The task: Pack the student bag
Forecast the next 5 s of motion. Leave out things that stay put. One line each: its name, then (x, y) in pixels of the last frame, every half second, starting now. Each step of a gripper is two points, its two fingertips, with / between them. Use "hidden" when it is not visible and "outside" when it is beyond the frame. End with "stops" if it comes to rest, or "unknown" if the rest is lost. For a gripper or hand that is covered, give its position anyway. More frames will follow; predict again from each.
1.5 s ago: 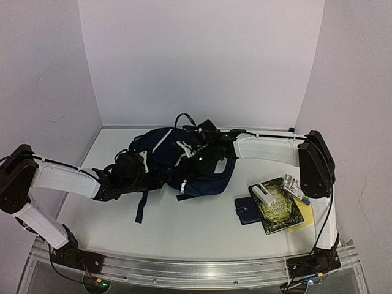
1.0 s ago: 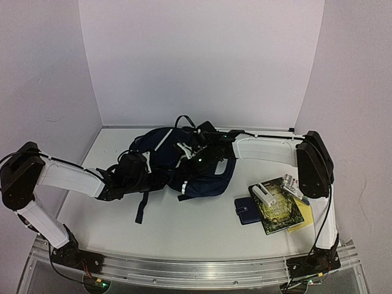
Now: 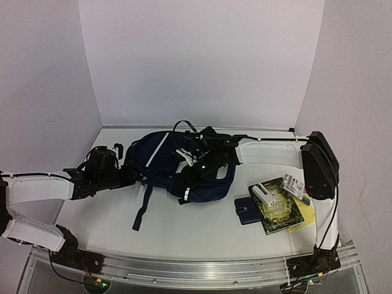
navy blue backpack: (181, 165) (181, 165) (182, 164) (182, 164) (181, 162) (174, 155) (171, 155) stops
left gripper: (138, 175)/(137, 178) (142, 177)/(141, 180) (147, 178)/(146, 181) (151, 180)/(150, 183) (143, 180)/(142, 183) (146, 178)/(145, 181) (152, 183)/(150, 186) (155, 187)/(153, 190) stops
right gripper: (176, 184)/(180, 187) (177, 183)/(181, 186) (178, 183)/(181, 186) (178, 182)/(182, 185) (186, 179)/(189, 182) (198, 167)/(201, 171) (201, 166)/(206, 170) (188, 179)/(200, 183) (173, 190)/(190, 194) (173, 184)/(189, 192) (174, 182)/(187, 190)

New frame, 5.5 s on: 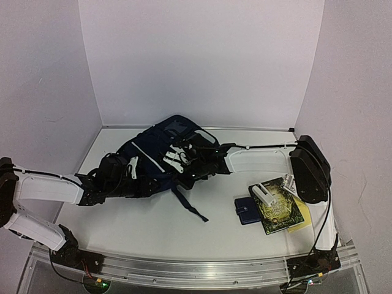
left gripper: (159, 184)/(157, 187) (156, 184)/(154, 187) (148, 183)/(147, 186) (147, 187)/(146, 190) (148, 187)/(147, 190) (152, 182)/(150, 188) (161, 181)/(155, 193) (155, 180)/(149, 194) (162, 180)/(156, 195) (165, 181)/(159, 195) (158, 181)/(154, 193)
right gripper: (174, 180)/(186, 189) (172, 179)/(184, 189) (169, 179)/(183, 190) (176, 178)/(185, 185) (179, 177)/(184, 182) (176, 177)/(180, 181) (174, 178)/(178, 182) stops

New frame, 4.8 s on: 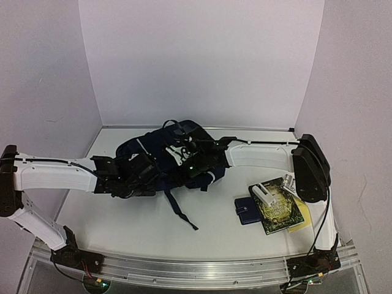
navy blue backpack: (170, 158) (174, 160) (177, 162) (178, 160) (180, 158) (181, 159) (183, 162) (185, 164) (187, 166) (188, 167) (190, 167)
left gripper: (160, 181)/(156, 195) (155, 182)/(152, 190) (149, 183)/(148, 186) (150, 179)/(148, 184) (151, 176)/(149, 181) (149, 173)/(147, 178) (143, 169)/(142, 174) (144, 172)/(143, 176) (154, 183)/(153, 187) (162, 191)/(159, 195) (162, 191)/(160, 196)
right gripper: (170, 179)/(175, 183) (175, 181)/(180, 185) (180, 183)/(185, 186) (178, 183)/(187, 190) (177, 183)/(188, 193) (178, 184)/(192, 196) (182, 186)/(198, 197) (185, 188)/(203, 198) (187, 190)/(205, 199) (189, 191)/(207, 200) (191, 191)/(209, 200)

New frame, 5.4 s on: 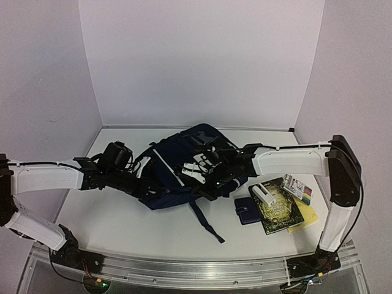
navy blue backpack: (190, 168) (192, 167) (196, 167) (197, 166) (201, 162) (200, 163) (200, 164) (200, 165) (200, 167) stops
left gripper: (163, 192)/(160, 196) (142, 181)/(140, 185) (160, 192)/(156, 197) (170, 190)/(165, 195) (175, 180)/(171, 184) (166, 179)/(164, 185) (158, 178)/(156, 186) (148, 178)/(146, 188) (134, 183)/(131, 191) (128, 183)/(124, 191) (128, 181)/(124, 189)
right gripper: (193, 190)/(211, 200) (204, 189)/(209, 192) (207, 187)/(212, 190) (205, 185)/(210, 189) (204, 184)/(209, 187) (205, 183)/(210, 186) (205, 183)/(210, 186) (197, 184)/(203, 187) (162, 188)/(175, 194) (150, 186)/(166, 194) (156, 180)/(168, 189)

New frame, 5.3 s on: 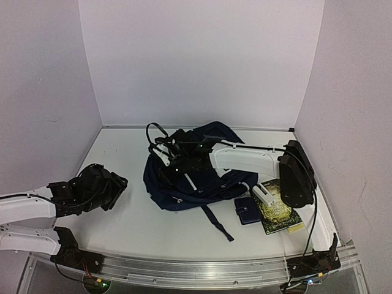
left gripper: (127, 180)/(124, 188) (128, 181)/(125, 189) (139, 175)/(136, 182) (151, 166)/(149, 175) (153, 164)/(150, 171) (153, 156)/(150, 162) (151, 158)/(149, 163) (155, 166)/(152, 171) (156, 163)/(153, 169) (156, 165)/(154, 171) (169, 202)/(171, 206)
right gripper: (159, 176)/(170, 187) (156, 180)/(168, 191) (158, 171)/(169, 183) (161, 166)/(171, 178) (163, 165)/(173, 177) (164, 167)/(174, 179) (165, 168)/(175, 181) (169, 164)/(179, 175) (170, 161)/(180, 171) (168, 163)/(179, 170) (172, 166)/(184, 170)

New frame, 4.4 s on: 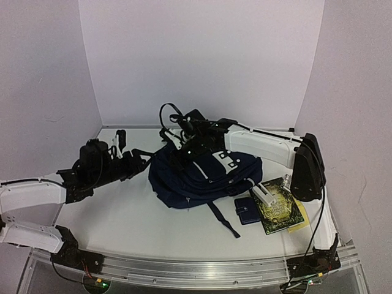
navy blue backpack: (205, 167) (203, 166) (203, 166) (203, 166) (203, 166) (204, 164) (203, 164) (202, 163) (189, 161) (181, 163) (180, 163)
left gripper: (154, 154)/(151, 160) (164, 201)/(166, 205) (186, 203)/(188, 210) (189, 202)/(189, 207) (184, 201)/(185, 206) (183, 191)/(183, 195) (176, 191)/(175, 195) (163, 184)/(162, 188) (166, 190)/(165, 194) (174, 194)/(173, 198) (175, 193)/(173, 197)
right gripper: (170, 162)/(180, 170) (166, 166)/(178, 170) (191, 165)/(205, 171) (199, 167)/(214, 172) (200, 168)/(215, 173) (203, 191)/(210, 195) (197, 193)/(213, 202) (208, 183)/(216, 189) (210, 174)/(215, 179) (198, 182)/(210, 190) (192, 189)/(208, 197)

